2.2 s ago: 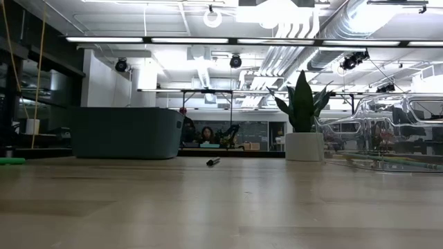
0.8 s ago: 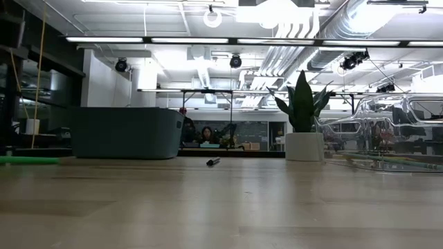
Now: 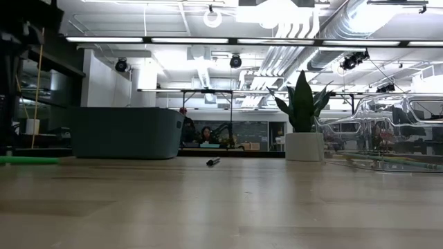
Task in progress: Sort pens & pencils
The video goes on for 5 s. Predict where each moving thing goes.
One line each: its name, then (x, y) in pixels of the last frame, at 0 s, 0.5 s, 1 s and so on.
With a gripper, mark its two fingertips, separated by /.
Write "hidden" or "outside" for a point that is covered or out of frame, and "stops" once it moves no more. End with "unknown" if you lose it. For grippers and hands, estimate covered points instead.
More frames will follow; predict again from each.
robot's left gripper: (4, 95)/(4, 95) (1, 74)/(1, 74) outside outside outside (28, 95)/(28, 95) (33, 111)/(33, 111) (37, 120)/(37, 120) (46, 129)/(46, 129) (43, 134)/(41, 134) (39, 142)/(33, 142)

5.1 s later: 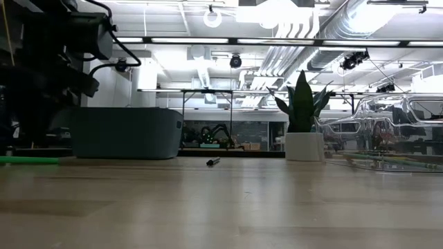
robot's left gripper: (39, 141)/(34, 142) (40, 142)/(36, 142) (44, 143)/(41, 143) (36, 151)/(34, 152) (29, 159)/(26, 159) (31, 160)/(28, 161) (35, 161)/(33, 161) (32, 164)/(30, 164) (34, 163)/(33, 163) (48, 157)/(47, 157) (49, 154)/(49, 154)

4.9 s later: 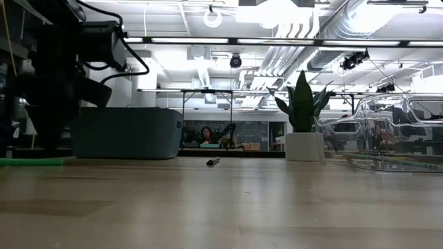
robot's left gripper: (52, 154)/(52, 154) (41, 154)/(38, 153) (46, 154)/(41, 153) (43, 157)/(39, 156) (46, 157)/(42, 156) (47, 157)/(43, 157) (45, 158)/(41, 157) (29, 165)/(25, 164) (27, 168)/(22, 168) (27, 169)/(24, 169) (29, 168)/(27, 168)

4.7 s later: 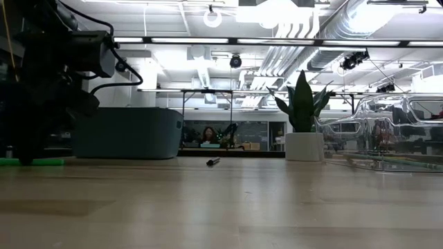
green pen: (21, 162) (21, 162) (21, 162) (45, 152) (63, 140) (97, 113) (115, 99) (120, 95) hidden hidden hidden
robot's left gripper: (26, 169)/(25, 169) (29, 168)/(28, 168) (31, 168)/(29, 168) (71, 150)/(70, 150) (81, 142)/(79, 142) (114, 111)/(114, 111) (129, 95)/(129, 95) (139, 95)/(138, 95) (131, 112)/(130, 112) (133, 112)/(129, 113) (134, 105)/(129, 101)

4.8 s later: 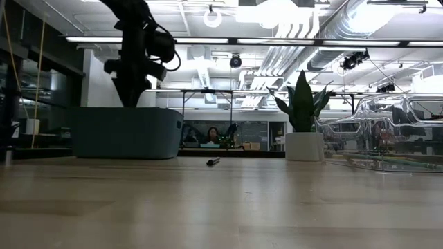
robot's left gripper: (131, 111)/(127, 110) (138, 85)/(132, 80) (135, 56)/(126, 50) outside outside outside outside outside outside outside (134, 2)/outside
robot's right gripper: outside outside outside outside outside outside outside outside (293, 57)/(294, 59) (257, 98)/(259, 100) (234, 116)/(236, 117)

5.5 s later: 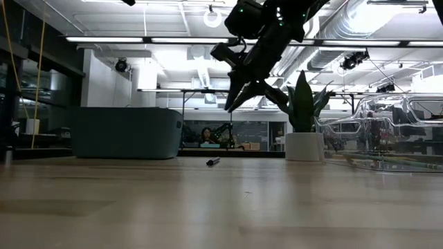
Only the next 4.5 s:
robot's left gripper: (133, 4)/outside (128, 7)/(124, 1) (127, 14)/(122, 7) (152, 65)/(150, 60) (181, 98)/(184, 93) (201, 106)/(207, 102) (198, 128)/(206, 126) (206, 135)/(214, 133) (206, 150)/(214, 148) (207, 149)/(215, 148)
robot's right gripper: (226, 111)/(228, 112) (223, 109)/(224, 110) (221, 99)/(223, 100) (241, 27)/(242, 29) outside outside outside stops

